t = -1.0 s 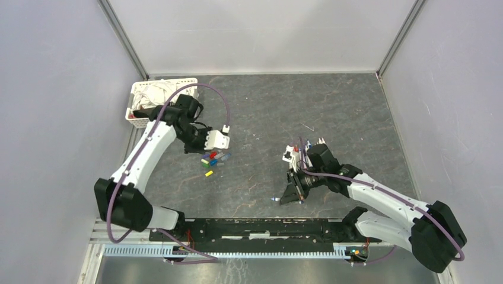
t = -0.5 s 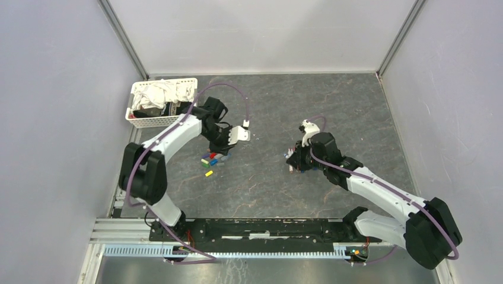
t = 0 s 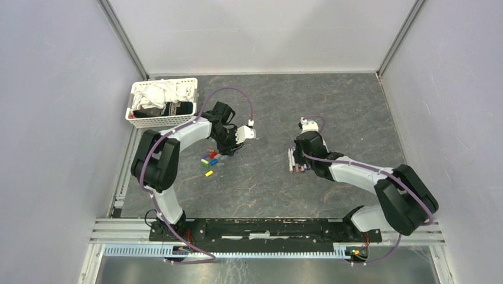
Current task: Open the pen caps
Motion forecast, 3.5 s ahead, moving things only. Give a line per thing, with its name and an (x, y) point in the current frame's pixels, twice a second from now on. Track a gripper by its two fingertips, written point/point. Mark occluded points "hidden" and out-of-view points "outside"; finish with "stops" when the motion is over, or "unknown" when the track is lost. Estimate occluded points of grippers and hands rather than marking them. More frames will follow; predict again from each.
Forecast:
robot's left gripper: (232, 148)/(233, 155) (232, 127)/(237, 146) (209, 102)/(224, 121) (189, 106)/(207, 118) (192, 130)/(210, 136) (191, 132)/(209, 136) (184, 136)/(204, 138) (183, 134)/(202, 136)
robot's right gripper: (296, 153)/(296, 153) (296, 150)/(298, 150) (296, 150)/(299, 149) (302, 134)/(322, 134) (346, 144)/(368, 149) (350, 149)/(372, 154) (344, 135)/(367, 138) (344, 137)/(368, 139)

